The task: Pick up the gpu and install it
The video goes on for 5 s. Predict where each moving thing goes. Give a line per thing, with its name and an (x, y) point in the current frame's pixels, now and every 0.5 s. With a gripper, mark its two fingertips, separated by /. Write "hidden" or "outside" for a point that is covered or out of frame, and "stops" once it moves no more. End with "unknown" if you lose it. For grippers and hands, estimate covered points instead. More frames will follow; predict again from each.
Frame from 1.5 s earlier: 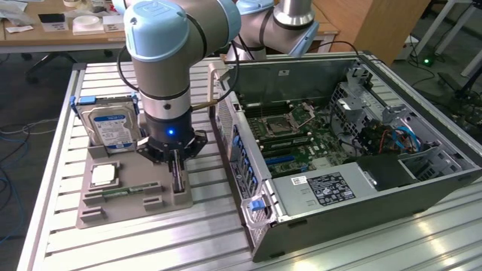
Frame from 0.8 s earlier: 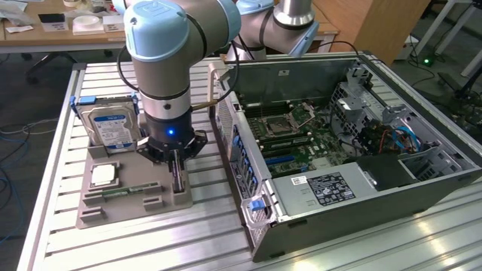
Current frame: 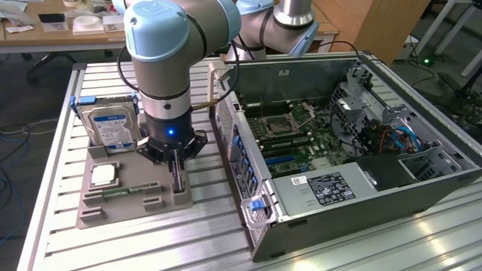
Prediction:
graphics card: (175, 165) (175, 160) (174, 155) (173, 149) (173, 144) (172, 138) (171, 129) (170, 120) (168, 110) (166, 98) (166, 92)
gripper: (180, 168)/(171, 169) (180, 167)/(171, 168) (179, 161)/(170, 162) (178, 154)/(169, 156) (178, 147)/(168, 148) (177, 139)/(167, 141) (176, 131)/(166, 132) (175, 122)/(164, 123) (174, 113)/(163, 114) (173, 103)/(161, 104) (172, 97)/(161, 97)

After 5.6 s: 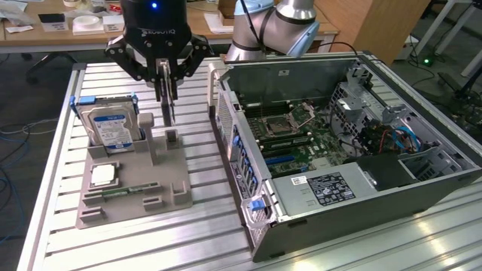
graphics card: (166, 92) (165, 89) (170, 88) (184, 87) (197, 86) (210, 85) (224, 84) (237, 83) (251, 82) (265, 81) (278, 80)
gripper: (172, 96)/(160, 97) (172, 95)/(160, 96) (175, 93)/(163, 94) (185, 92)/(173, 93) (197, 91)/(186, 92) (211, 90)/(200, 91) (224, 89)/(213, 89) (239, 88)/(228, 88) (252, 86)/(242, 87) (264, 86)/(254, 86) (276, 85)/(266, 85)

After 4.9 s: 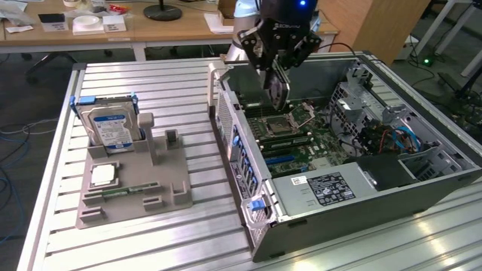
graphics card: (276, 81) (288, 80) (300, 79) (311, 78) (321, 77) (328, 76) (334, 75) stops
gripper: (273, 85)/(264, 85) (285, 84)/(275, 84) (296, 83)/(287, 83) (306, 82)/(297, 83) (316, 81)/(308, 82) (325, 81)/(317, 81) (332, 80)/(323, 81) stops

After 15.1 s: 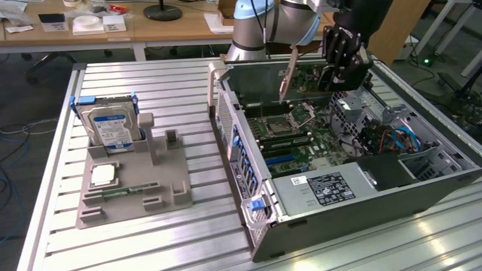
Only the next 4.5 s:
graphics card: (326, 77) (325, 78) (325, 79) (324, 81) (322, 84) (319, 87) (318, 89) (316, 91) (315, 94) (312, 97)
gripper: (326, 84)/(330, 90) (326, 84)/(330, 90) (324, 83)/(328, 89) (322, 86)/(326, 92) (320, 89)/(324, 95) (319, 92)/(323, 98) (318, 93)/(322, 99) (317, 97)/(321, 103) (316, 99)/(319, 105) (313, 101)/(317, 107)

